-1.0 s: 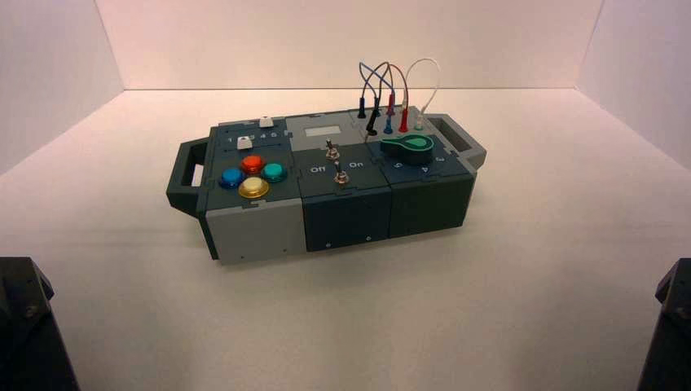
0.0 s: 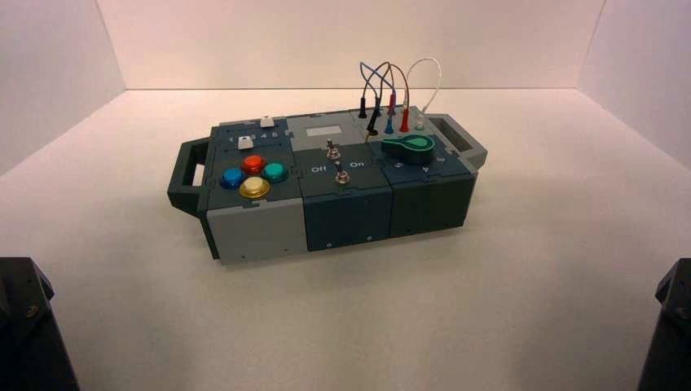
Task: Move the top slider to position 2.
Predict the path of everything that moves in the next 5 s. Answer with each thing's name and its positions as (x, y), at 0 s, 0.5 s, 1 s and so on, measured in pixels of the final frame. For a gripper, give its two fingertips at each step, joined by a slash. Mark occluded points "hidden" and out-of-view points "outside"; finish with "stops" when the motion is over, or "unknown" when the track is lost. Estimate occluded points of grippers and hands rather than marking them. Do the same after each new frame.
robot's left gripper: outside outside (181, 13)/(181, 13) (244, 47)/(244, 47) (276, 66)/(277, 66) (299, 91)/(300, 90) (301, 104)/(302, 104) (285, 106)/(286, 106) (280, 118)/(281, 117) stops
robot's right gripper: outside (458, 9)/(458, 9) (433, 38)/(433, 38) (428, 51)/(428, 51) (421, 59)/(421, 59) (421, 64)/(421, 64) (420, 69)/(420, 69) (419, 73)/(419, 73) (418, 77)/(418, 77) stops

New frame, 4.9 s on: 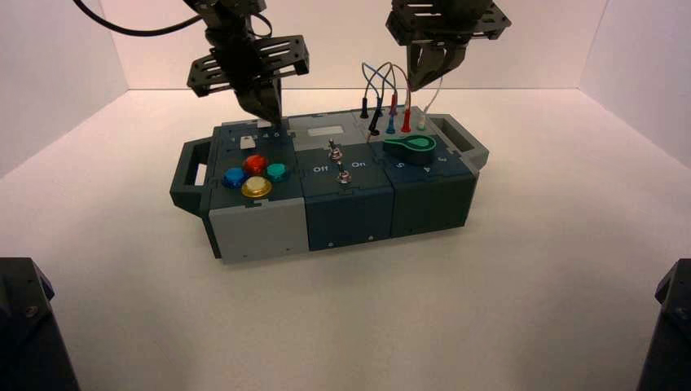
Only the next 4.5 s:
white slider knob: (265, 122) (260, 123) (256, 123) (253, 123) (250, 124) stops
robot's left gripper: (277, 119)/(278, 119) (271, 120)/(272, 120) (268, 118)/(268, 118) (262, 112)/(262, 112) (259, 115)/(259, 115) (256, 117)/(257, 117) (256, 119)/(256, 119) (254, 122)/(255, 122) (254, 122)/(255, 122) (256, 106)/(256, 106)
robot's right gripper: (417, 81)/(417, 81) (417, 84)/(417, 84) (416, 87)/(416, 87) (416, 87)/(416, 87) (409, 90)/(409, 90) (402, 91)/(402, 91) stops

